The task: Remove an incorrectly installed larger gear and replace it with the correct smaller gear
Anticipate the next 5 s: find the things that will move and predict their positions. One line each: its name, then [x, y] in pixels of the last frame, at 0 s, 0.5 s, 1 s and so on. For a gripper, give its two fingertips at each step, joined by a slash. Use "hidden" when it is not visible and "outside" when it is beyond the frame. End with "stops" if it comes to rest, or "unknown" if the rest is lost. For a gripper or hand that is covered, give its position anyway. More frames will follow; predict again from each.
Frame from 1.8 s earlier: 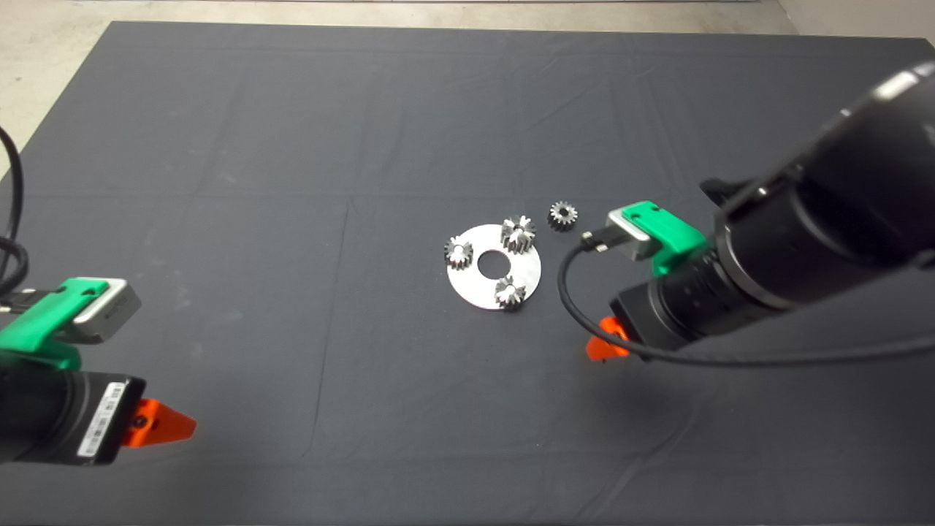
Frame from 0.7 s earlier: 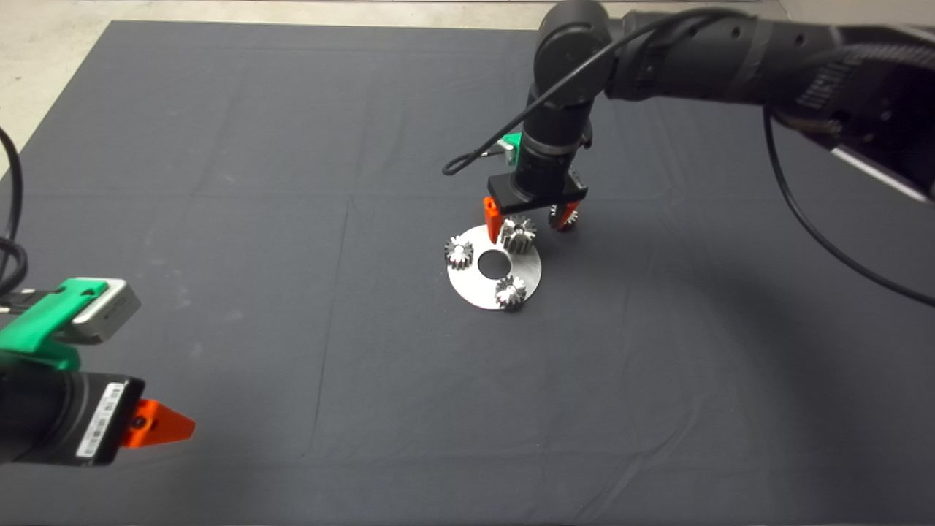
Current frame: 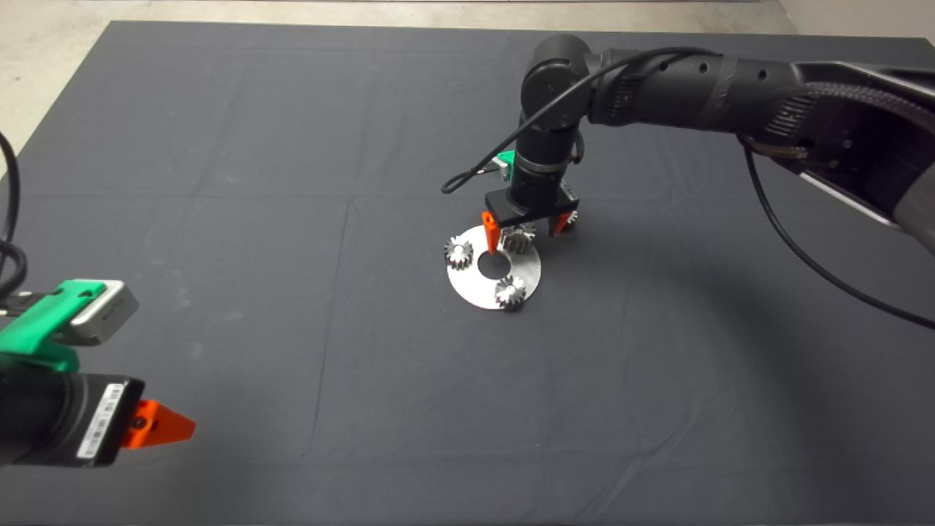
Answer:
large metal gear: [517, 235] [517, 235] [517, 235] [517, 235] [517, 235] [517, 234] [518, 218] [518, 202] [519, 181] [565, 208] [642, 236]
right gripper: [492, 254]/[554, 237] [496, 241]/[554, 224] [489, 247]/[552, 225] [490, 254]/[552, 232] [494, 251]/[545, 234] [498, 249]/[539, 236] [499, 231]/[537, 218] [500, 214]/[536, 201] [500, 193]/[535, 180] [546, 218]/[582, 208] [622, 246]/[661, 239]

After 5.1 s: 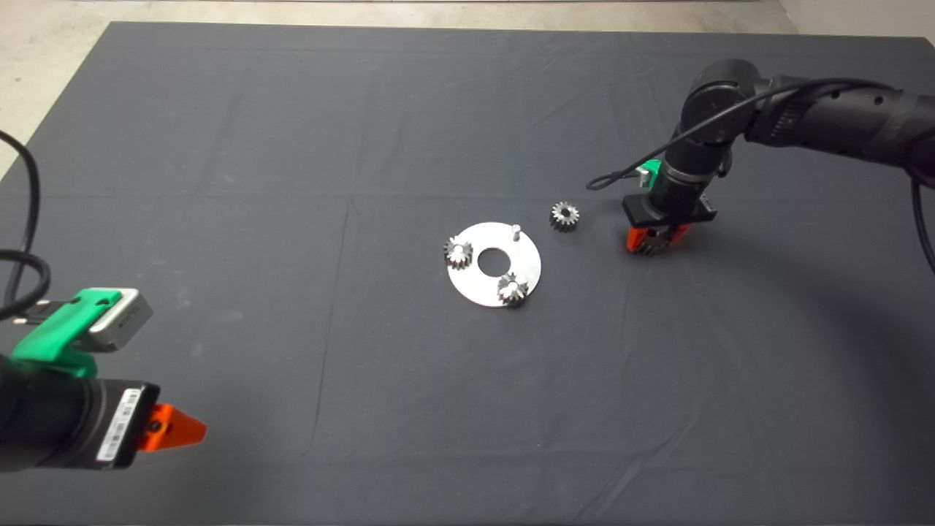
large metal gear: [653, 240] [640, 245] [633, 248] stops
right gripper: [633, 250]/[672, 243] [622, 222]/[661, 214] [605, 206]/[647, 197] [572, 208]/[621, 197] [541, 203]/[592, 191] [548, 210]/[596, 200] [553, 209]/[601, 198] [553, 203]/[599, 192] [552, 195]/[595, 185] [551, 187]/[591, 178] [547, 197]/[588, 188]

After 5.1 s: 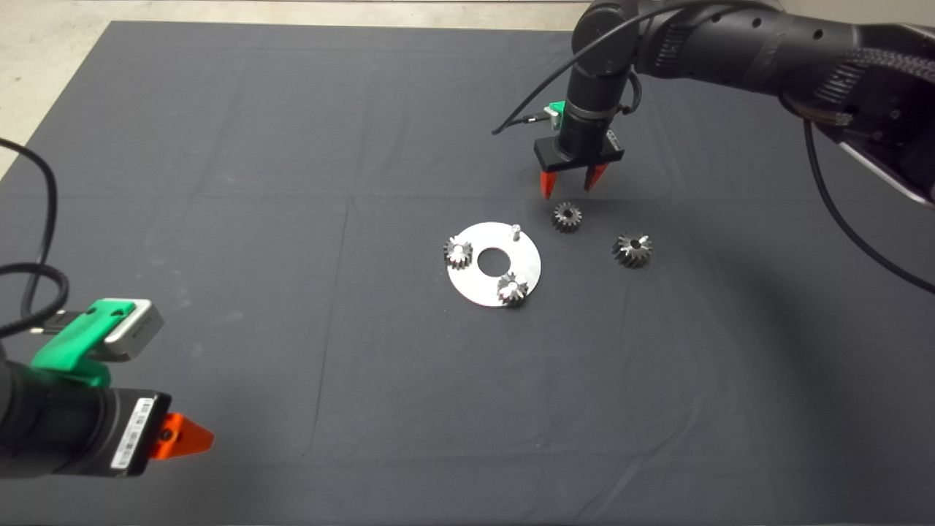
small metal gear: [567, 218] [567, 218] [567, 218] [567, 218] [567, 218] [567, 218] [566, 218] [565, 217] [560, 199] [558, 162] [539, 169]
right gripper: [546, 199]/[587, 190] [548, 211]/[589, 204] [548, 219]/[590, 210] [545, 224]/[589, 216] [544, 225]/[589, 218] [545, 225]/[587, 218] [548, 225]/[583, 219] [550, 224]/[580, 218] [545, 207]/[574, 199] [541, 170]/[574, 160] [522, 176]/[555, 167]

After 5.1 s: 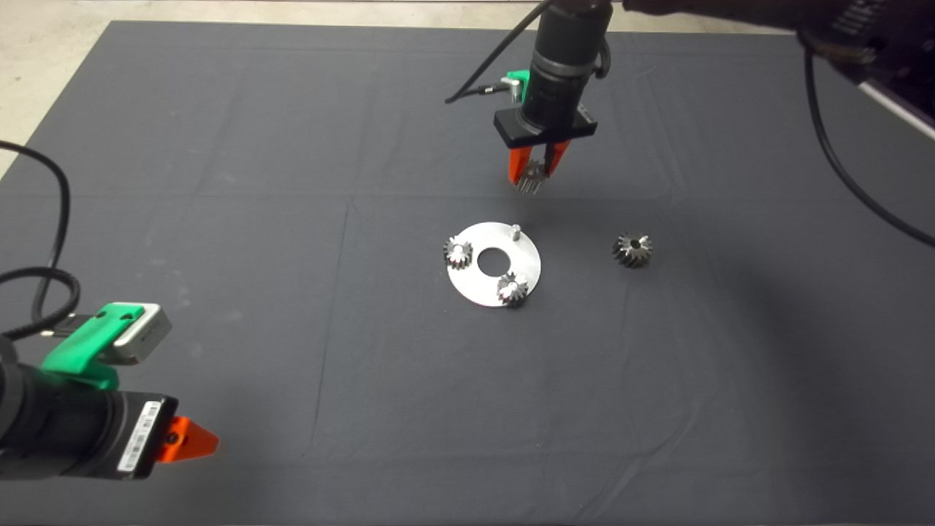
small metal gear: [532, 178] [523, 210] [524, 219] [523, 245] [527, 242] [515, 218] [509, 205] [514, 200] [513, 205] [515, 213] [517, 221]
left gripper: [219, 440]/[216, 447] [221, 441]/[218, 449] [222, 444]/[219, 451] [226, 445]/[223, 452] [234, 445]/[231, 453] [240, 452]/[237, 460] stops
right gripper: [514, 184]/[548, 175] [507, 213]/[539, 204] [508, 224]/[541, 215] [508, 252]/[540, 241] [511, 249]/[543, 236] [500, 224]/[531, 212] [494, 212]/[526, 200] [499, 206]/[531, 196] [499, 211]/[531, 201] [501, 220]/[532, 209] [504, 228]/[533, 218]

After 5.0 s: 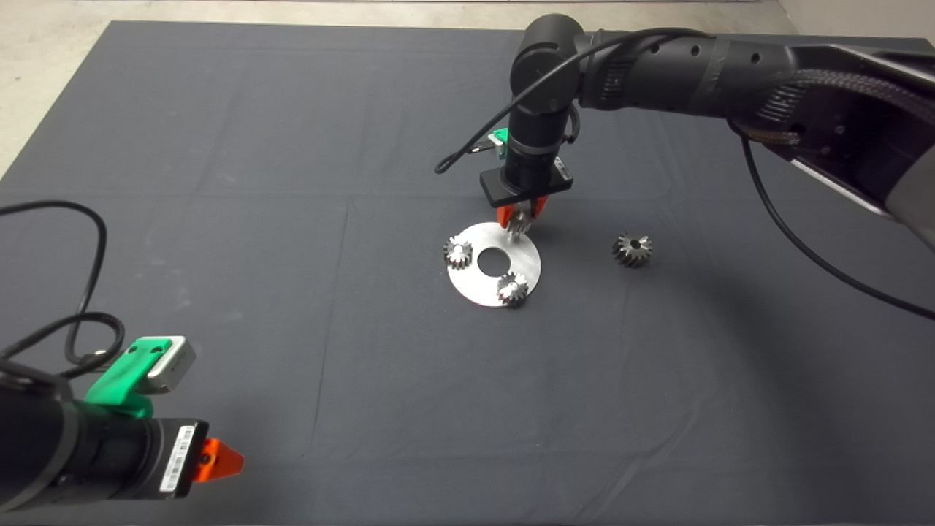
left gripper: [243, 459]/[240, 466] [243, 459]/[240, 466] [244, 462]/[241, 469] [246, 469]/[243, 476] [247, 468]/[244, 475] [247, 468]/[244, 475] [247, 468]/[244, 475] [249, 468]/[246, 475] [260, 474]/[257, 481] [263, 473]/[260, 481] [267, 479]/[264, 487]

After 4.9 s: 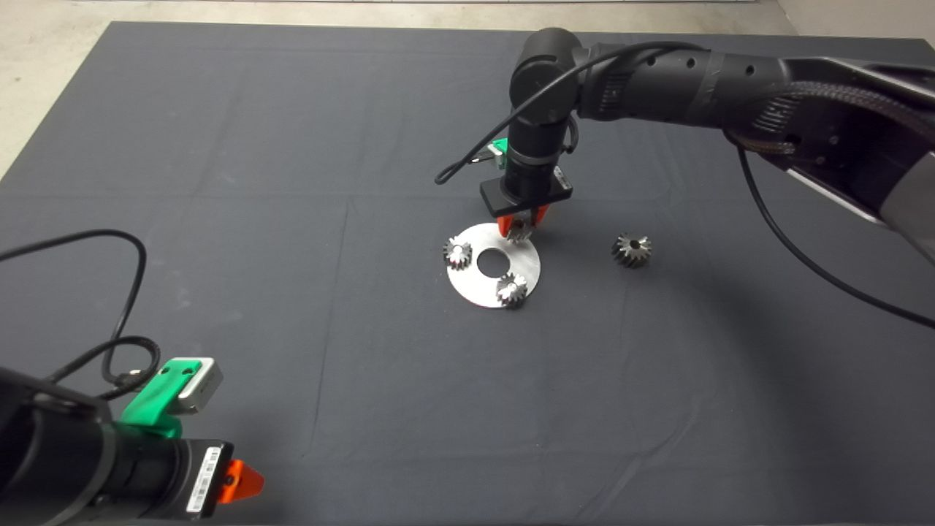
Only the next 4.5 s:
left gripper: [264, 479]/[262, 487] [274, 479]/[271, 487] [278, 477]/[275, 484] [278, 474]/[275, 481] [256, 466]/[253, 473] [222, 469]/[219, 476] [191, 489]/[188, 496] [156, 517]/[153, 518] outside outside
right gripper: [504, 237]/[535, 225] [503, 246]/[532, 235] [503, 271]/[534, 259] [505, 252]/[549, 237] [525, 175]/[587, 148] [592, 191]/[630, 172] [684, 299]/[691, 302] [706, 356]/[712, 363] [713, 383]/[719, 390] [711, 386]/[717, 393]

